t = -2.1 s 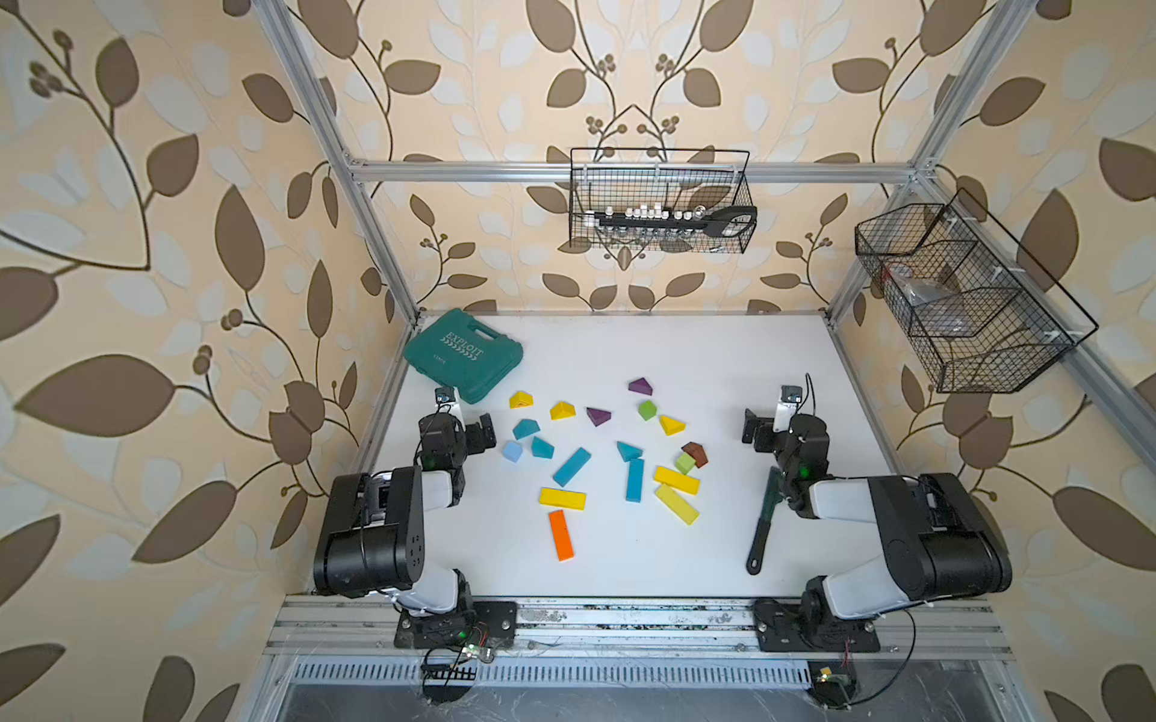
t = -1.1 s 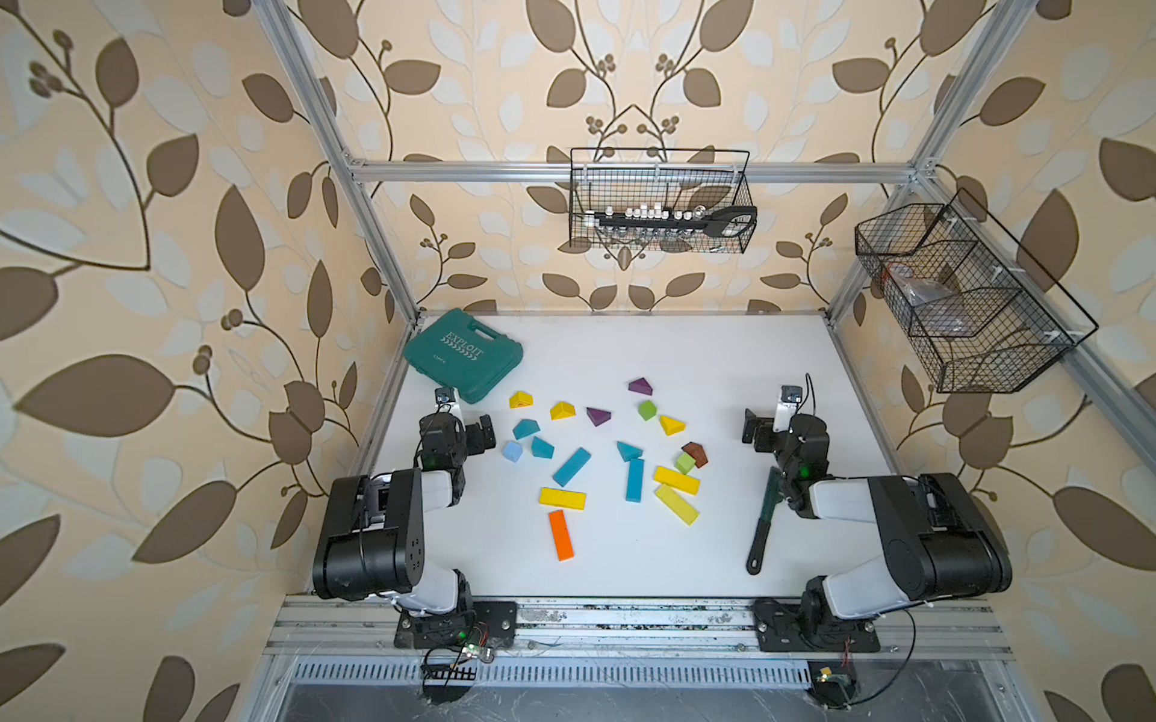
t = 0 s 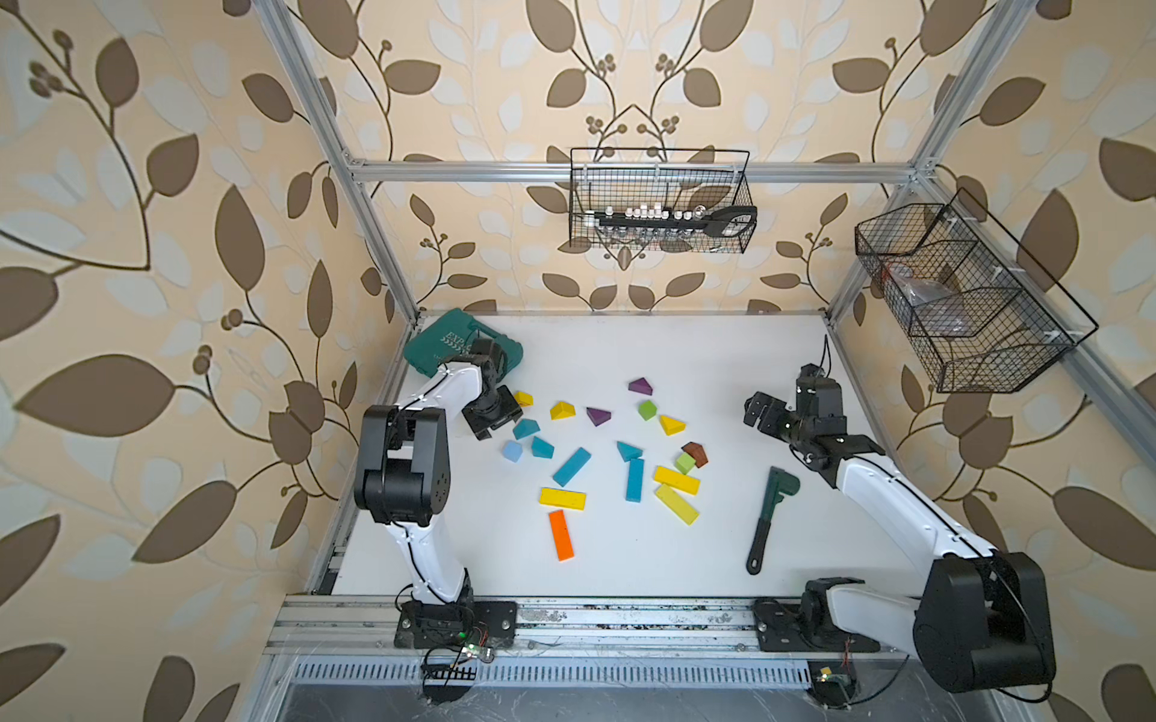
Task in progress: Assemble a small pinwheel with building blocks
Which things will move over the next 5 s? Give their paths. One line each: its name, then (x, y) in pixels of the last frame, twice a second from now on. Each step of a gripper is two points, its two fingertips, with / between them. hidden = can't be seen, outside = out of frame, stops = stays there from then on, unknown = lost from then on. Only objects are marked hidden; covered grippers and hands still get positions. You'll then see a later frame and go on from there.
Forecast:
teal trapezoid block: (526, 428) (526, 428) (540, 433) (549, 433) (549, 435) (553, 437) (560, 430) (567, 424) stops
robot's left gripper: (491, 434)/(514, 420) (509, 419)/(526, 410) (532, 429)/(546, 420) (564, 415)/(578, 406) (533, 431)/(552, 422) (547, 439)/(564, 430) (574, 428)/(590, 421) (505, 457)/(540, 438) (498, 473)/(528, 455) (507, 459)/(528, 446) (516, 449)/(527, 443)

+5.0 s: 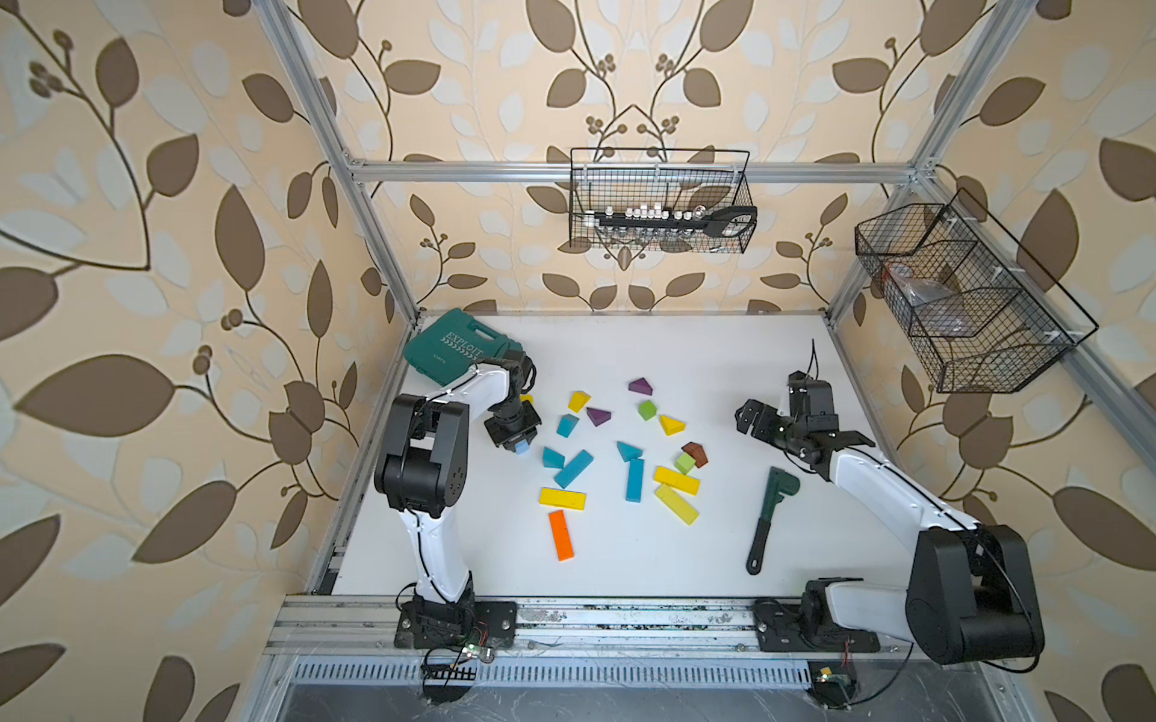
teal wedge block: (553, 458) (553, 458) (553, 458) (553, 458) (553, 458) (553, 458) (553, 458) (561, 452) (571, 443) (582, 435) (584, 435)
light blue cube: (520, 444) (540, 419) (545, 416) (544, 415) (544, 415) (544, 415) hidden hidden hidden hidden hidden
robot's left gripper: (516, 449)/(527, 443) (542, 412)/(554, 410) (540, 418)/(552, 419) (537, 417)/(560, 419) (491, 385)/(534, 388) (493, 404)/(531, 406) (522, 464)/(556, 449) (547, 466)/(568, 455) (581, 444)/(599, 436) (561, 444)/(584, 435) (565, 421)/(586, 414)

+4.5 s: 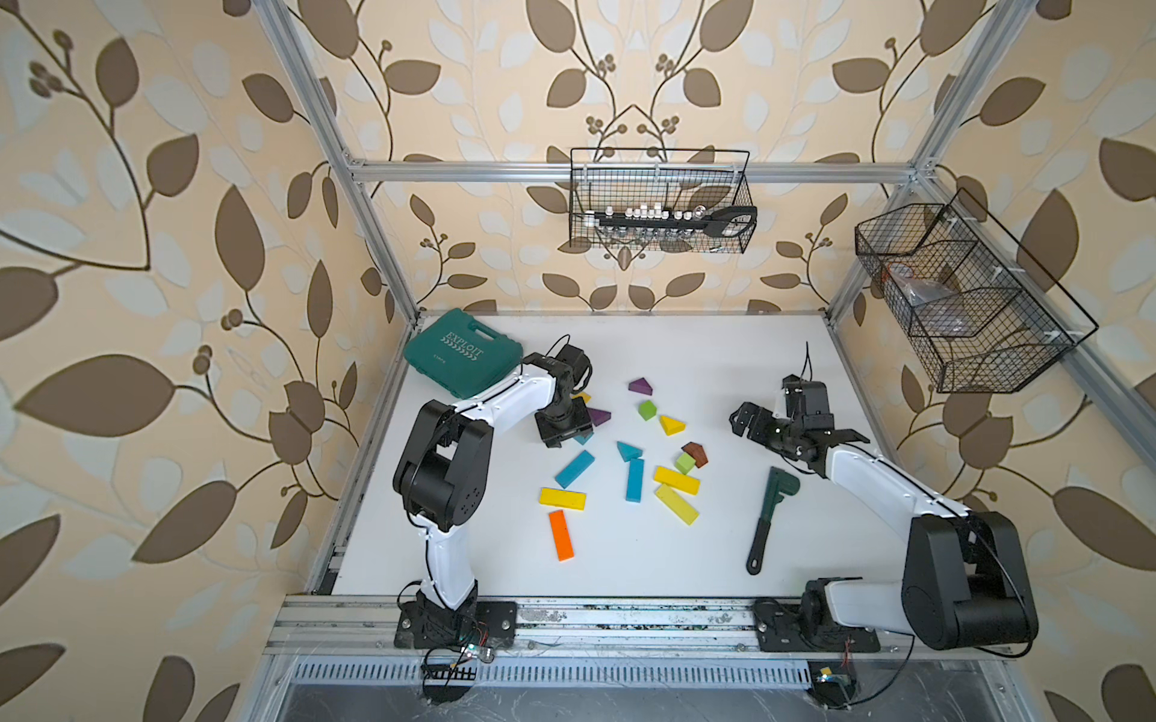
yellow wedge block: hidden hidden hidden hidden (520, 399) (518, 399) (515, 397) (516, 396) (527, 396) (542, 399) (569, 408)
robot's left gripper: (561, 444)/(584, 435) (565, 421)/(586, 414) (586, 409)/(600, 404) (555, 411)/(588, 404) (479, 413)/(518, 411) (490, 403)/(523, 407) (496, 397)/(525, 401) (510, 396)/(522, 397) (516, 399)/(525, 394) (538, 396)/(544, 387) (561, 395)/(566, 385)
robot's right gripper: (731, 418)/(769, 436) (731, 418)/(769, 436) (731, 418)/(769, 436) (731, 418)/(768, 436) (731, 418)/(768, 436) (730, 420)/(768, 437) (730, 421)/(767, 438) (729, 422)/(766, 440) (652, 421)/(687, 416) (580, 425)/(607, 418) (560, 410)/(583, 404)

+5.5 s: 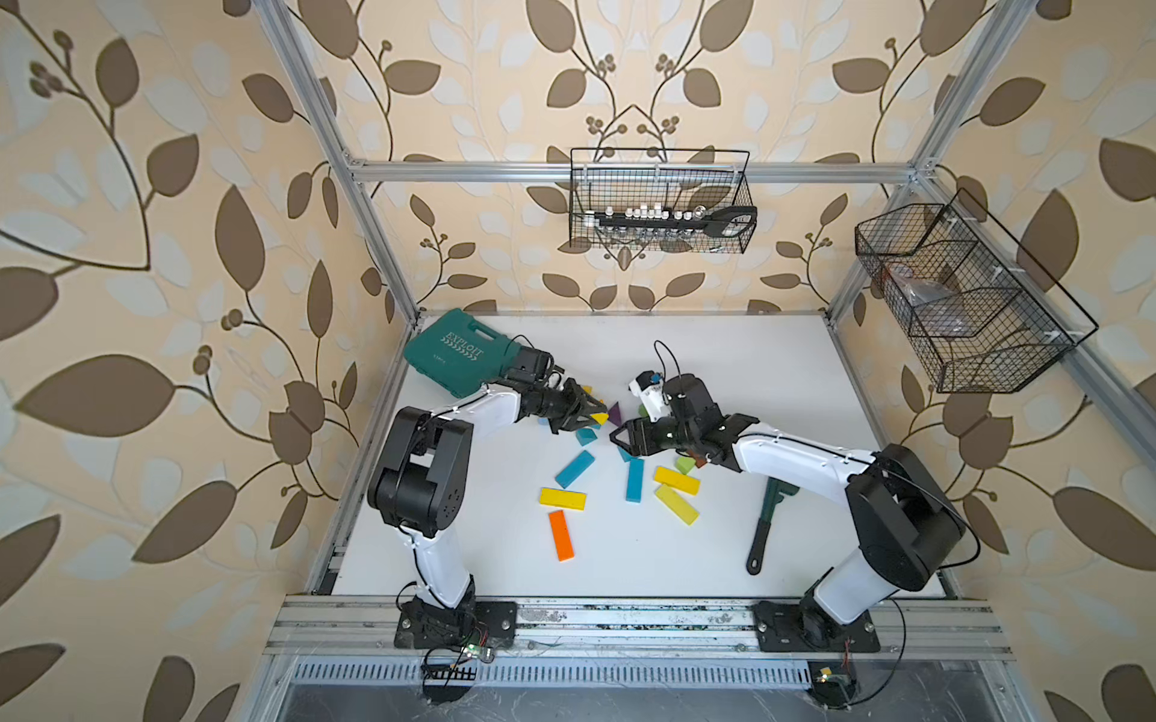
yellow wedge block: (596, 417) (620, 419) (625, 413) (627, 413) (625, 412) hidden hidden hidden hidden hidden hidden
robot's left gripper: (600, 417)/(606, 409) (621, 424)/(626, 418) (623, 427)/(628, 420) (623, 430)/(627, 423) (619, 427)/(623, 420) (536, 423)/(548, 395) (483, 447)/(509, 410) (482, 455)/(510, 419) (485, 458)/(513, 423) stops
robot's right gripper: (611, 437)/(632, 431) (635, 440)/(653, 420) (616, 433)/(627, 405) (616, 431)/(624, 411) (613, 429)/(621, 410) (586, 418)/(605, 409) (574, 414)/(596, 409) (566, 406)/(588, 405) stops

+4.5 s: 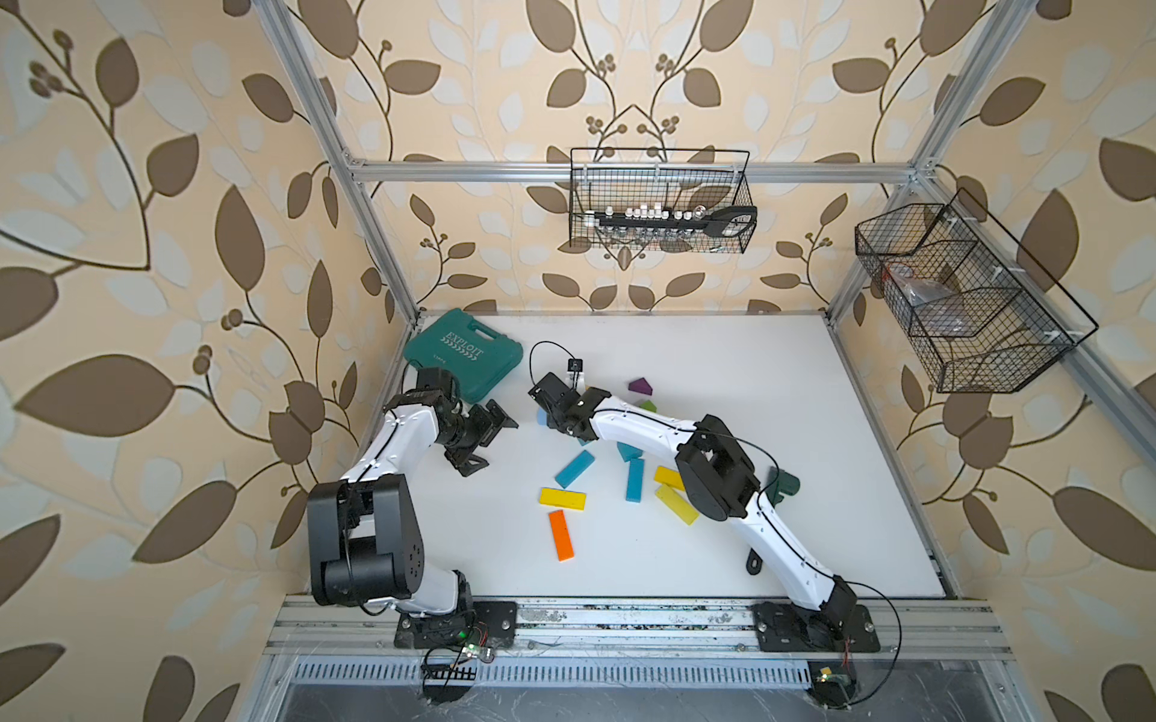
robot's left gripper: (488, 461)/(516, 426) (490, 460)/(517, 424) (491, 460)/(518, 425) (491, 462)/(518, 427) (492, 461)/(518, 426) (492, 463)/(519, 428) (492, 464)/(519, 429) (492, 466)/(519, 430) (502, 436)/(537, 412) (513, 409)/(544, 400) (515, 419)/(543, 412)
robot's right gripper: (560, 407)/(588, 409) (561, 403)/(590, 408) (553, 402)/(580, 407) (551, 402)/(577, 407) (543, 394)/(570, 398) (544, 400)/(571, 403) (551, 410)/(575, 410) (551, 415)/(576, 413) (581, 399)/(610, 395) (625, 417)/(655, 414) (624, 416)/(654, 414)

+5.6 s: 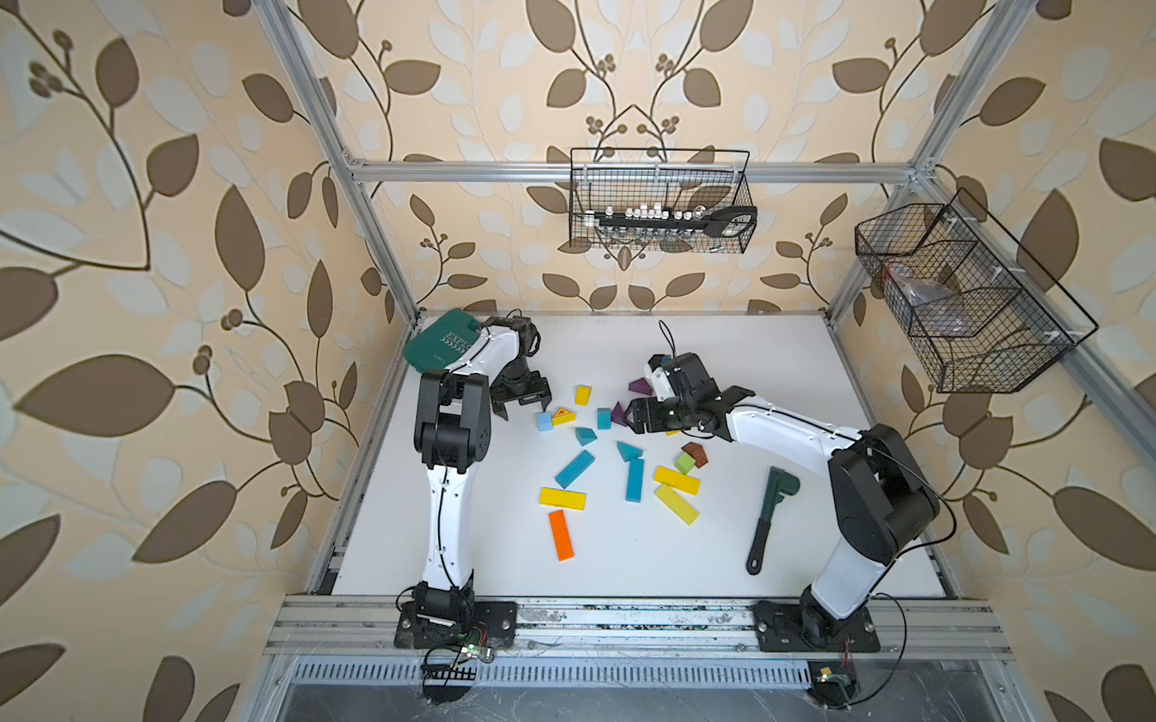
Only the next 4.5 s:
teal wedge block: (585, 435) (585, 435) (585, 435) (585, 435) (585, 435) (585, 434) (585, 434) (590, 435) (601, 438) (612, 442)
robot's left gripper: (508, 418)/(542, 409) (501, 437)/(538, 419) (558, 440)/(590, 434) (569, 436)/(597, 431) (567, 435)/(595, 439) (573, 434)/(595, 439) (575, 437)/(594, 443) (588, 438)/(600, 439) (601, 443)/(610, 438) (607, 445)/(615, 439)
robot's right gripper: (623, 419)/(654, 416) (636, 421)/(664, 417) (659, 421)/(688, 420) (668, 424)/(697, 424) (666, 422)/(696, 423) (667, 422)/(696, 423) (666, 423)/(698, 424) (649, 440)/(680, 433) (604, 467)/(625, 436) (595, 461)/(609, 431)

